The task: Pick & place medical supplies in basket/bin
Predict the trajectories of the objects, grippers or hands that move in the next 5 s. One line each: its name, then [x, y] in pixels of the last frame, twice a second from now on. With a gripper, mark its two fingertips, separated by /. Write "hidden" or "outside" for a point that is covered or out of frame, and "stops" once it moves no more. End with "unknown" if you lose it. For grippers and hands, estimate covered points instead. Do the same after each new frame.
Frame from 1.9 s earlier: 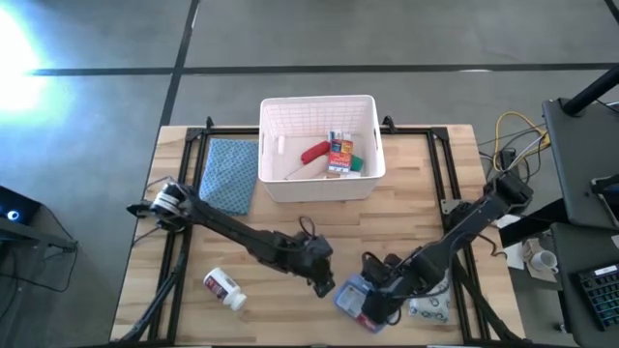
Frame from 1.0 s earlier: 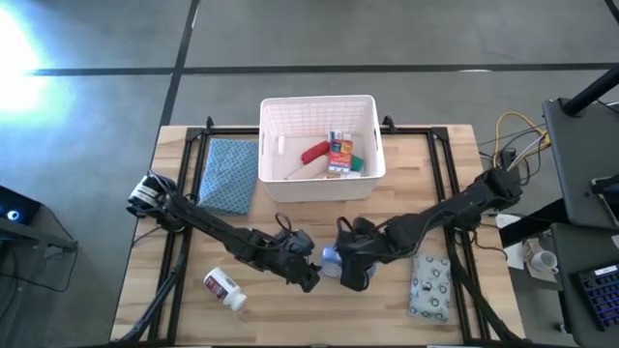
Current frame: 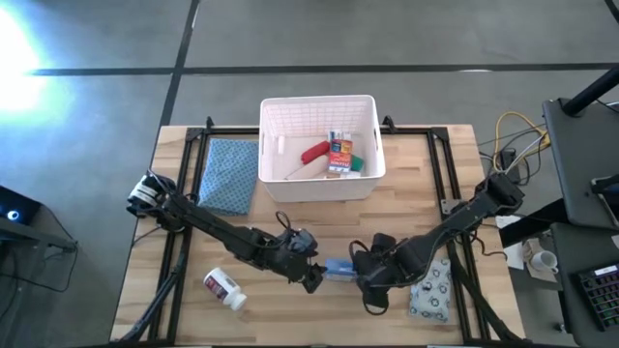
blue plastic first aid case: [345, 271] [345, 268] [346, 269] [346, 269] [346, 270] [346, 270] [344, 268] [342, 267] [341, 265] [339, 253] [338, 197]
robot's left gripper: [319, 253]/[328, 267] [333, 252]/[338, 268] [345, 251]/[347, 266] [350, 261]/[351, 277] [350, 269]/[351, 279] [347, 270]/[348, 279] [350, 261]/[351, 270] [348, 260]/[350, 270] [350, 260]/[352, 270] [314, 235]/[318, 246] [276, 227]/[282, 236]
robot's right gripper: [365, 281]/[369, 263] [366, 277]/[368, 265] [364, 278]/[367, 265] [364, 277]/[367, 265] [364, 278]/[367, 266] [363, 278]/[367, 266] [362, 277]/[366, 265] [362, 277]/[365, 265] [362, 277]/[365, 265] [358, 271]/[361, 260] [339, 186]/[346, 176]

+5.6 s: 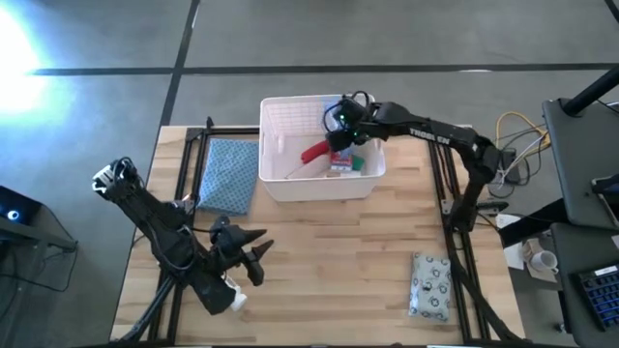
blue plastic first aid case: [336, 130] [342, 146] [337, 141] stops
white pill bottle: [224, 289] [224, 289] [224, 289] [224, 289] [226, 286] [228, 282] [243, 252] [270, 180] [285, 123] [286, 142] [289, 149]
robot's left gripper: [267, 231]/[273, 239] [264, 229]/[271, 237] [249, 240]/[255, 247] [227, 285]/[226, 297] [229, 281]/[223, 303] [228, 272]/[220, 293] [238, 278]/[235, 291] [281, 208]/[283, 223] [288, 122]/[296, 132] [286, 124]/[299, 139] [277, 190]/[287, 211]
robot's right gripper: [342, 141]/[351, 138] [341, 147]/[356, 139] [367, 132]/[384, 121] [377, 176]/[392, 161] [383, 215]/[398, 198] [384, 224]/[401, 208] [381, 219]/[399, 204] [383, 224]/[400, 207] [385, 230]/[403, 215] [391, 243]/[409, 228] [431, 289]/[449, 274]

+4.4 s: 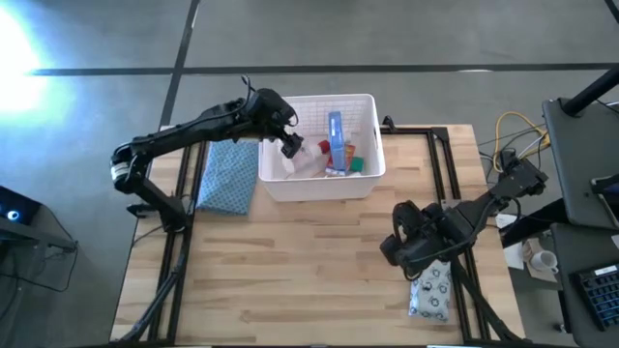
gray patterned packet: [429, 287] [429, 287] [429, 286] [421, 284] [401, 278] [382, 273] [368, 274] [356, 275] [344, 269] [341, 273] [339, 264]
robot's left gripper: [289, 123]/[302, 138] [283, 178]/[292, 198] [268, 211]/[280, 229] [271, 212]/[283, 230] [280, 228]/[292, 246] [298, 234]/[312, 252] [312, 233]/[324, 253] [325, 243]/[332, 265] [324, 255]/[329, 276] stops
robot's right gripper: [388, 238]/[407, 224] [428, 280]/[446, 264] [419, 300]/[440, 293] [387, 290]/[403, 282] [401, 276]/[419, 269] [384, 277]/[401, 275] [364, 290]/[375, 285] [367, 282]/[382, 283] [349, 260]/[361, 260] [338, 279]/[348, 273] [336, 268]/[344, 264]

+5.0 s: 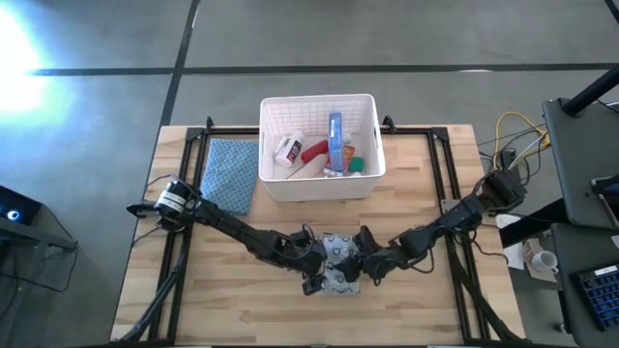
gray patterned packet: [339, 264] [327, 263] [321, 178] [308, 136] [294, 150] stops
robot's left gripper: [321, 253]/[327, 274] [312, 247]/[321, 266] [267, 202]/[275, 219] [262, 200]/[271, 220] [258, 194]/[266, 217] [264, 188]/[271, 207] [244, 192]/[241, 211] [241, 203]/[231, 224] [243, 202]/[236, 220] [246, 197]/[241, 214] [250, 202]/[249, 217]
robot's right gripper: [336, 268]/[344, 264] [330, 267]/[333, 263] [332, 180]/[336, 176] [313, 134]/[322, 130] [305, 152]/[314, 134] [357, 203]/[366, 186] [377, 231]/[373, 213] [384, 235]/[374, 216] [410, 221]/[399, 203] [411, 213]/[402, 195] [394, 223]/[389, 206]

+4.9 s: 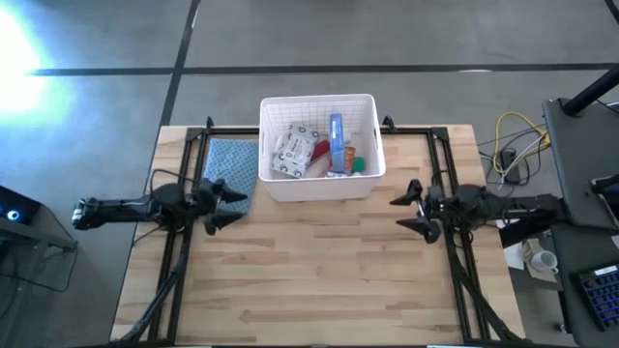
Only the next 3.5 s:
robot's left gripper: [249, 200]/[248, 216] [249, 202]/[248, 218] [248, 199]/[245, 215] [250, 201]/[248, 217] [252, 206]/[253, 222] [252, 210]/[254, 225] stops
robot's right gripper: [397, 221]/[390, 204] [393, 224]/[388, 207] [397, 221]/[391, 205] [402, 234]/[393, 217] stops

